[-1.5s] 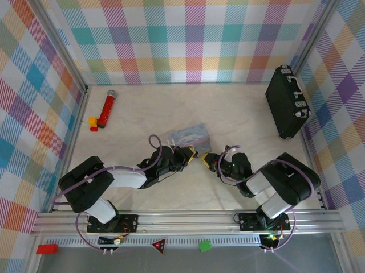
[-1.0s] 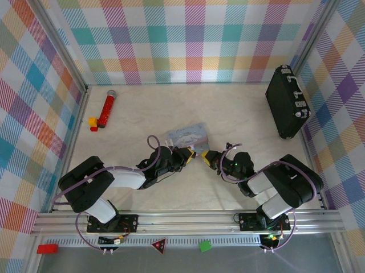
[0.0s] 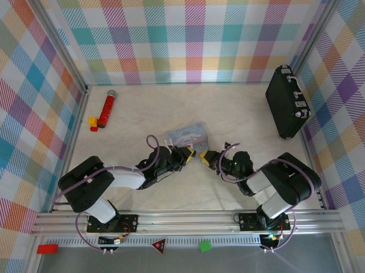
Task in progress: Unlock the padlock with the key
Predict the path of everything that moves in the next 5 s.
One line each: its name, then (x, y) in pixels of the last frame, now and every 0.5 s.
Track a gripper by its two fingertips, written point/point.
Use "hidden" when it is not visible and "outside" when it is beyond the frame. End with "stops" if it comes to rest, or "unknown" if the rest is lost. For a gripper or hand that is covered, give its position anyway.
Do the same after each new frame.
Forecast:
small silver key: (200, 156) (199, 155) (198, 154) (198, 154) (198, 154) (199, 153) (200, 153) (202, 151) (205, 147) (204, 144) (200, 149)
robot's right gripper: (201, 154)/(201, 154) (201, 153)/(201, 153) (200, 152)/(200, 152) (200, 149)/(200, 149) (199, 152)/(199, 152) (199, 154)/(199, 154) (203, 152)/(203, 152) (202, 150)/(202, 150) (205, 145)/(205, 145) (205, 143)/(205, 143) (201, 147)/(201, 147)

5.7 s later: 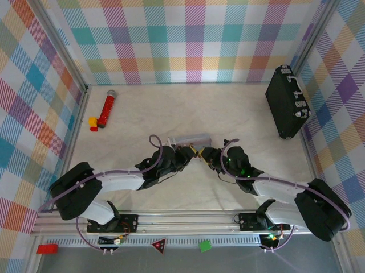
light blue tin box: (190, 146) (181, 146) (180, 147) (180, 147) (181, 147) (190, 149) (199, 150) (200, 149) (198, 147) stops
small black padlock: (196, 154) (187, 156) (186, 157) (185, 158) (185, 158) (186, 163) (189, 166) (194, 165) stops
small silver key: (199, 156) (190, 158) (188, 160) (187, 160) (186, 162) (187, 168) (191, 171) (197, 170) stops
robot's left gripper: (194, 152)/(195, 151) (182, 150)/(183, 149) (182, 154)/(183, 153) (182, 154)/(183, 154) (181, 158)/(183, 157) (173, 157)/(182, 152) (167, 144)/(185, 141) (168, 143)/(186, 141) (159, 151)/(176, 145) stops
robot's right gripper: (200, 152)/(201, 155) (193, 167)/(199, 163) (187, 167)/(192, 160) (185, 160)/(187, 158) (184, 165)/(184, 165) (186, 170)/(186, 170) (190, 173)/(190, 173) (196, 170)/(196, 170) (201, 174)/(205, 174) (199, 174)/(209, 172) (198, 172)/(207, 171)

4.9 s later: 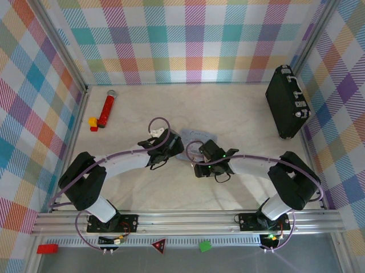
small black padlock: (195, 167) (197, 165) (197, 164) (203, 166) (207, 161) (212, 154) (221, 152) (229, 159) (231, 165) stops
small silver key: (198, 171) (199, 169) (200, 168) (203, 171) (205, 166) (210, 159) (222, 157) (229, 165) (231, 170) stops
robot's left gripper: (161, 152)/(177, 146) (162, 156)/(178, 149) (163, 157)/(180, 150) (166, 159)/(183, 152) (170, 160)/(187, 153) (171, 160)/(188, 153) (171, 159)/(189, 153) (146, 154)/(167, 151) (125, 151)/(147, 147) (108, 143)/(130, 139) (110, 141)/(130, 138)
robot's right gripper: (198, 172)/(207, 171) (197, 168)/(205, 167) (197, 165)/(204, 165) (202, 165)/(207, 166) (206, 160)/(210, 162) (210, 153)/(213, 156) (220, 150)/(223, 153) (230, 163)/(235, 165) (228, 161)/(239, 163) (239, 139)/(261, 140) (246, 134)/(266, 135)

